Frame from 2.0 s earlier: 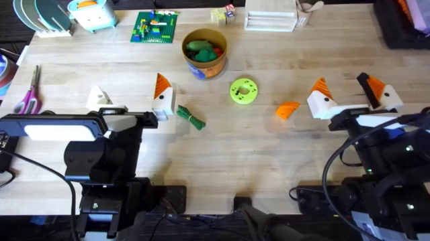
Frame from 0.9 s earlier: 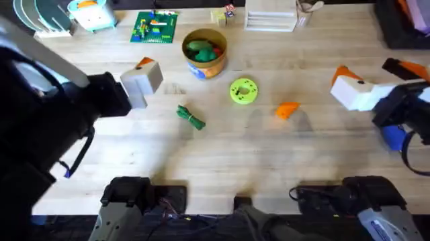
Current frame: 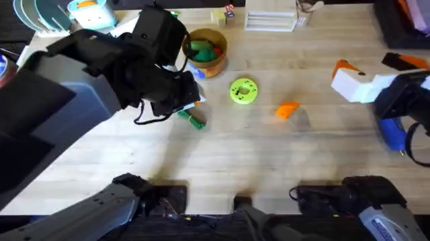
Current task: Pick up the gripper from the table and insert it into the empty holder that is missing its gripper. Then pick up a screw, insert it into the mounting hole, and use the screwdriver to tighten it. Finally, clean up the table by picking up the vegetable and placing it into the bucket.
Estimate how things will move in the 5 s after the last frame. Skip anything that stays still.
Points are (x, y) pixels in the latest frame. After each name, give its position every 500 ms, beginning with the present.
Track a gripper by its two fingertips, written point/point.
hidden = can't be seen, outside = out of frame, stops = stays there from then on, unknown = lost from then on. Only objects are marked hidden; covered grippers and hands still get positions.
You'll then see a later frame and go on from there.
left gripper: (157, 84)/(200, 102) (196, 59)/(215, 70) (220, 48)/(232, 53) (219, 44)/(240, 35) (194, 52)/(237, 57) (168, 71)/(231, 102) (183, 90)/(234, 124) stops
right gripper: (339, 60)/(385, 57) (339, 60)/(385, 57) (339, 60)/(385, 57) (339, 60)/(385, 57) (339, 60)/(385, 57) (339, 60)/(385, 57) (339, 60)/(385, 57) (326, 76)/(367, 69) (313, 93)/(348, 81) (300, 109)/(330, 92) (282, 112)/(305, 96)

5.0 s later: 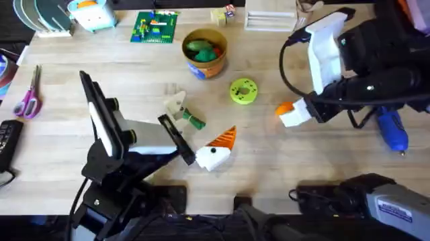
orange gripper finger: (287, 110) (287, 110) (279, 92) (271, 74) (259, 65) (228, 92) (213, 106) (211, 107) (208, 113) stops
left gripper: (185, 91)/(236, 125) (185, 91)/(236, 125) (185, 91)/(236, 125) (185, 91)/(236, 125) (186, 92)/(236, 127) (191, 95)/(239, 135) (194, 97)/(241, 137) stops
right gripper: (282, 112)/(305, 96) (284, 110)/(296, 104) (279, 93)/(287, 88) (274, 76)/(279, 71) (265, 66)/(267, 64) (238, 91)/(240, 94) (224, 103)/(225, 109) (221, 104)/(223, 110) (220, 110)/(222, 116) stops

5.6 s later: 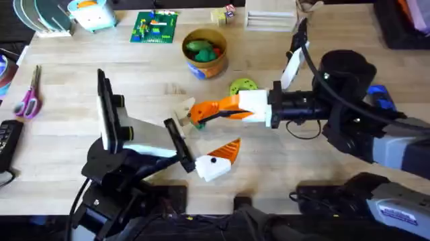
orange gripper finger: (206, 112) (202, 112) (199, 112) (198, 111) (196, 109) (197, 110) (202, 113) stops
left gripper: (195, 97)/(241, 138) (196, 99)/(242, 140) (196, 100)/(241, 141) (194, 99)/(240, 137) (192, 97)/(238, 133) (203, 101)/(239, 136) (221, 111)/(242, 143) (224, 114)/(243, 147) stops
right gripper: (218, 107)/(219, 113) (212, 105)/(213, 112) (206, 106)/(207, 113) (203, 103)/(204, 110) (201, 102)/(202, 109) (199, 101)/(203, 111) (199, 97)/(209, 110) (212, 84)/(227, 96) (232, 80)/(249, 85) (236, 86)/(252, 84) (235, 92)/(249, 86)

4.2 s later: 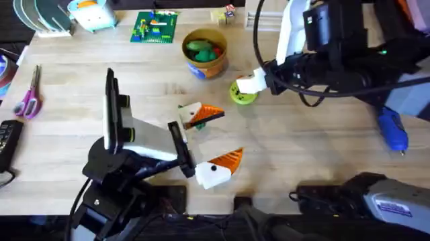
right gripper: (237, 82)/(254, 83) (236, 88)/(251, 85) (235, 95)/(247, 87) (235, 95)/(243, 89) (235, 94)/(240, 91) (237, 93)/(241, 91) (242, 89)/(246, 86) (238, 76)/(242, 74) (219, 80)/(223, 77) (189, 105)/(193, 103) (189, 109)/(193, 107)

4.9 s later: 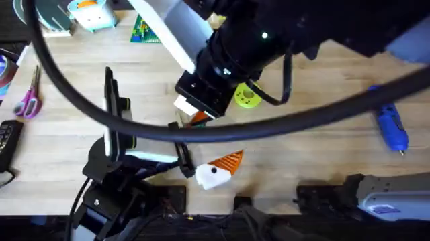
orange gripper finger: (204, 116) (204, 116) (204, 116) (204, 116) hidden (208, 120) (213, 130) stops
small black screw: hidden hidden hidden hidden hidden (194, 118) (198, 129) stops
left gripper: (226, 116)/(243, 149) (226, 116)/(244, 150) (226, 116)/(244, 150) (226, 116)/(244, 150) (226, 116)/(243, 149) (228, 119)/(241, 144) (233, 127)/(235, 133) (234, 129)/(234, 131) stops
right gripper: (189, 108)/(193, 106) (189, 111)/(193, 109) (190, 113)/(194, 111) (187, 120)/(195, 111) (211, 124)/(230, 95) (259, 114)/(287, 71) (276, 102)/(305, 68) (330, 57)/(368, 52) (358, 71)/(397, 70) (376, 96)/(414, 93) (369, 106)/(401, 105)

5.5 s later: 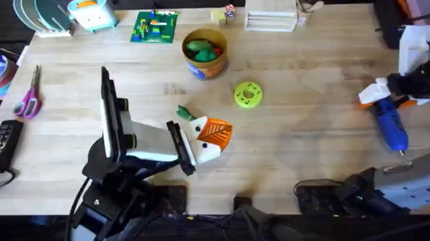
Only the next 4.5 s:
blue electric screwdriver: (388, 118) (388, 119) (388, 119) (386, 117) (385, 114) (397, 83) (407, 49) (386, 31) (323, 22) (266, 36)
right gripper: (361, 106)/(394, 106) (364, 107)/(393, 106) (367, 107)/(393, 106) (369, 104)/(393, 104) (369, 101)/(393, 101) (387, 68)/(410, 68) (405, 20)/(428, 24) (388, 1)/(410, 5) (327, 3)/(348, 0) (266, 19)/(298, 0)

